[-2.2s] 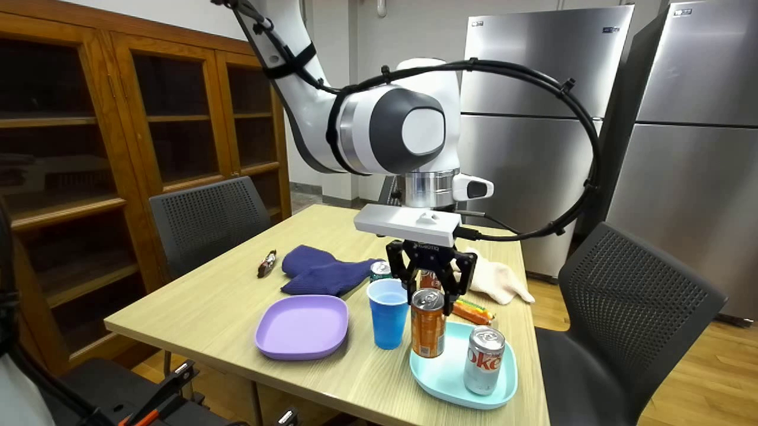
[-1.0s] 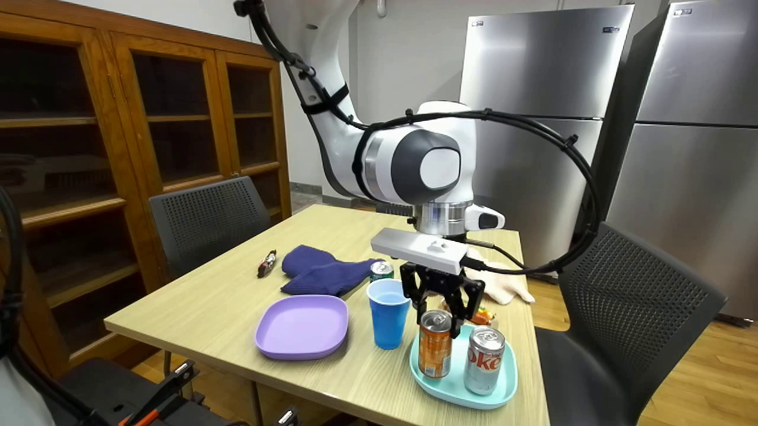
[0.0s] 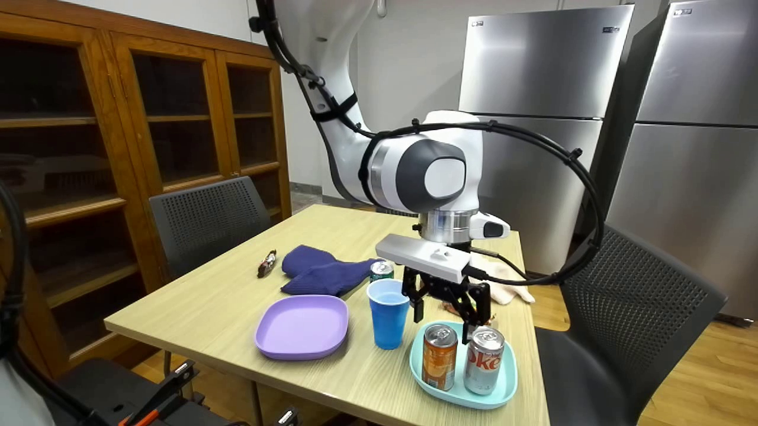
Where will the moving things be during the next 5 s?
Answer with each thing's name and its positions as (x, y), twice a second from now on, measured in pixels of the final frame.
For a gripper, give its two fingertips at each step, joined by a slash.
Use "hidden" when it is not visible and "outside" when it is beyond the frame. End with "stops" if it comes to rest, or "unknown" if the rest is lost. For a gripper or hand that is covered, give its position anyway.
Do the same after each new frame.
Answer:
gripper: (465, 342)/(420, 324) (471, 337)/(424, 319) (481, 310)/(433, 293) (483, 301)/(436, 284) (483, 302)/(436, 285) (492, 297)/(448, 278) (495, 294)/(457, 274) (485, 297)/(458, 276) (478, 300)/(461, 279) (470, 300)/(459, 280) (470, 301)/(460, 280)

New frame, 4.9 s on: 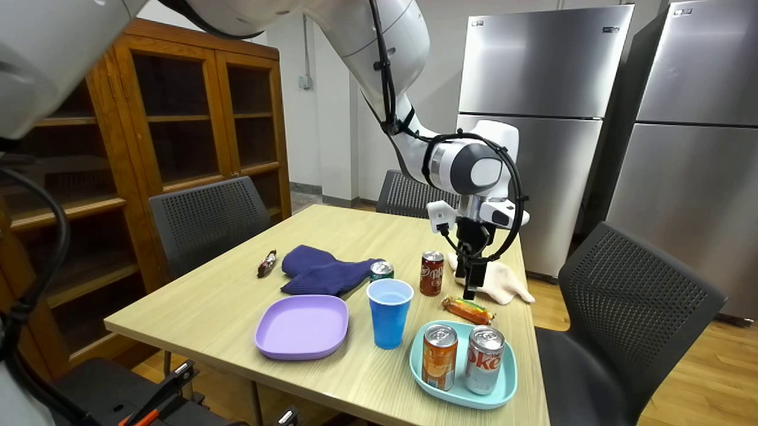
orange wrapped snack bar: (468, 311) (468, 311) (468, 311) (468, 311) (468, 311) (468, 312) (469, 313) (474, 298) (479, 280) (471, 267) (447, 258)
gripper: (470, 300)/(460, 279) (468, 303)/(460, 282) (464, 307)/(462, 288) (462, 312)/(464, 293) (460, 317)/(464, 300) (461, 317)/(464, 305) (463, 316)/(465, 308) (468, 308)/(469, 301) (476, 286)/(473, 279) (478, 267)/(472, 261) (455, 254)/(448, 249)

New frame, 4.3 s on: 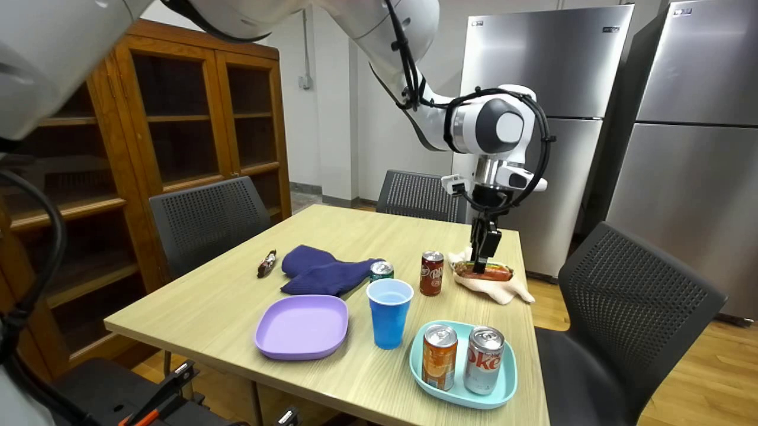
orange wrapped snack bar: (482, 271) (458, 262) (435, 253) (411, 251) (388, 260) (359, 274) (328, 288) (307, 302) (306, 317) (304, 329) (301, 334)
gripper: (480, 275)/(475, 268) (467, 260)/(461, 255) (439, 249)/(431, 245) (413, 252)/(405, 247) (391, 261)/(385, 255) (344, 275)/(340, 269) (313, 290)/(311, 282) (303, 306)/(303, 297) (306, 320)/(306, 310) (299, 332)/(300, 322) (296, 336)/(297, 324)

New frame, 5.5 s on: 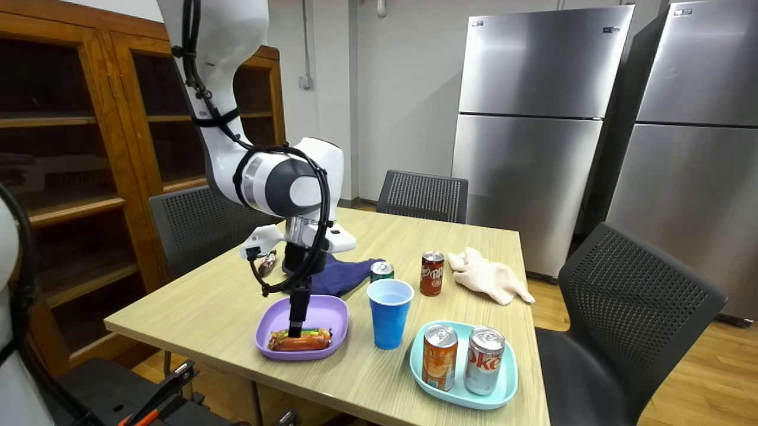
gripper: (296, 336)/(295, 313) (301, 311)/(292, 291) (296, 288)/(277, 273) (297, 290)/(278, 275) (304, 278)/(282, 266) (304, 248)/(278, 240) (300, 231)/(270, 226) (298, 230)/(266, 227) (298, 231)/(267, 228) (286, 231)/(254, 229) (280, 232)/(248, 231)

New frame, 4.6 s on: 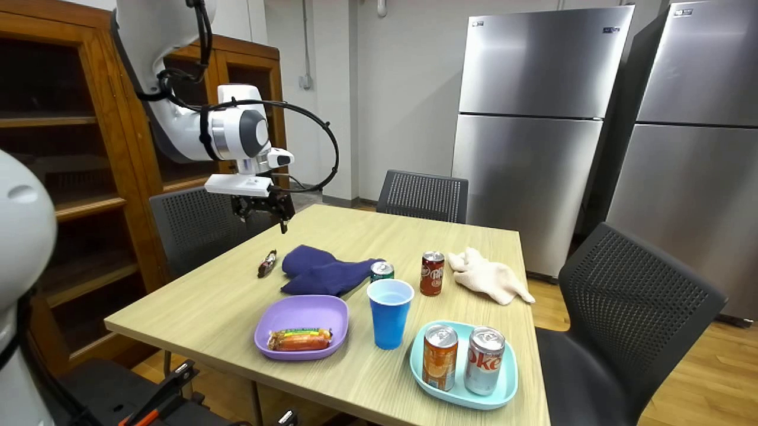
dark brown candy bar: (267, 264) (267, 264) (267, 264) (267, 264) (267, 264) (267, 264) (267, 264) (270, 261) (268, 246) (267, 232) (266, 225)
gripper: (284, 231)/(252, 229) (279, 232)/(248, 232) (278, 239)/(247, 239) (278, 246)/(248, 246) (278, 256)/(248, 256) (279, 261)/(249, 262) (273, 265)/(257, 265) (269, 261)/(263, 261) (266, 243)/(262, 243) (265, 228)/(261, 228) (260, 220)/(256, 221)

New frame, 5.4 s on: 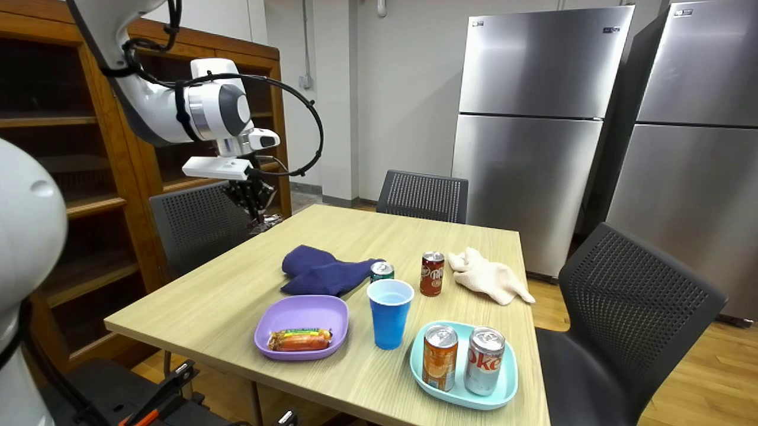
dark brown candy bar: (264, 224) (260, 277) (256, 308) stops
gripper: (261, 220)/(257, 220) (263, 231)/(259, 230) (272, 250)/(269, 249) (279, 257)/(274, 256) (286, 252)/(260, 250) (281, 236)/(243, 239) (260, 250)/(222, 250) (257, 264)/(221, 259) (257, 264)/(221, 259) (257, 278)/(225, 270) (254, 295)/(227, 283)

